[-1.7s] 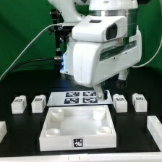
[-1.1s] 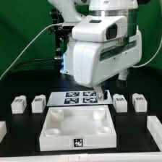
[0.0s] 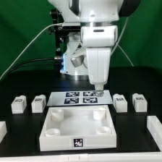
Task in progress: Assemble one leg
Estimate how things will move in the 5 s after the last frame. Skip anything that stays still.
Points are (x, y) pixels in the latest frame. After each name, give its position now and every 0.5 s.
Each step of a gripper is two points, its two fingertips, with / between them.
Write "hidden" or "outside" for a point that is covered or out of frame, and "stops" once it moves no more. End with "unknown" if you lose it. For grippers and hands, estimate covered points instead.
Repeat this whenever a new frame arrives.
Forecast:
white square tabletop: (78, 128) (78, 128) (78, 128) (79, 128) (79, 129) (79, 129) (92, 134) (110, 138) (120, 139) stops
gripper: (101, 95)/(101, 86) (86, 108)/(83, 99) (78, 118)/(78, 107) (78, 116)/(78, 109) (78, 113)/(78, 112) (78, 113)/(78, 112) (86, 115)/(86, 114) (107, 121)/(106, 120) (114, 121)/(114, 119) (114, 123)/(113, 117) (114, 127)/(112, 114)

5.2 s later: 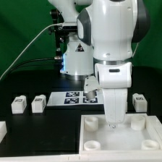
gripper: (114, 127)/(112, 114) (113, 122)/(113, 109) (130, 107)/(142, 97) (136, 103)/(157, 97) (139, 101)/outside (136, 99)/(159, 97) (132, 99)/(156, 98) (135, 100)/(157, 99) (134, 104)/(156, 102) (138, 103)/(151, 103) (140, 103)/(150, 103)

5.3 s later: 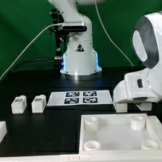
white table leg with tags: (142, 102) (141, 95) (142, 76) (145, 76) (146, 79) (136, 88) (133, 93) (138, 102) (149, 119) (152, 124) (152, 126)
gripper: (140, 103)/(150, 103) (138, 96)/(148, 95) (139, 75)/(150, 74) (139, 70)/(152, 68) (142, 70)/(155, 68) (125, 81)/(138, 79) (124, 84)/(138, 82) (136, 93)/(150, 91) (141, 113)/(155, 110) (146, 115)/(160, 112) (145, 119)/(158, 116)

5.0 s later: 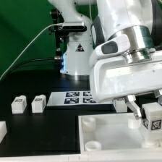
white table leg with tags: (152, 126) (152, 129) (152, 128) (152, 128) (152, 128) (152, 128) (151, 128) (150, 128) (151, 128) (152, 129) (153, 129)
gripper: (145, 119)/(158, 116) (145, 121)/(159, 118) (136, 124)/outside (136, 124)/outside (138, 122)/outside (141, 119)/outside (132, 123)/outside (140, 121)/(157, 116) (143, 119)/(159, 118) (144, 117)/(155, 122) (153, 117)/(161, 124)

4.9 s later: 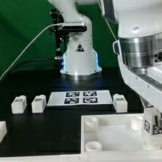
gripper: (153, 117)/(161, 124) (149, 117)/outside (142, 122)/outside (136, 123)/outside (146, 120)/outside (149, 118)/(161, 123) (152, 118)/(160, 125) (139, 119)/outside (137, 125)/outside (141, 127)/outside (144, 124)/(160, 125)

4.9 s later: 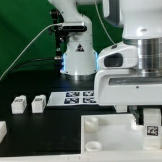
gripper: (145, 125)/(161, 124) (146, 122)/(156, 128) (150, 122)/(154, 129) (144, 120)/outside (136, 124)/outside (134, 128)/outside (143, 125)/(160, 125) (145, 122)/(154, 129) (148, 121)/(150, 129) (146, 118)/(158, 134) (138, 120)/outside

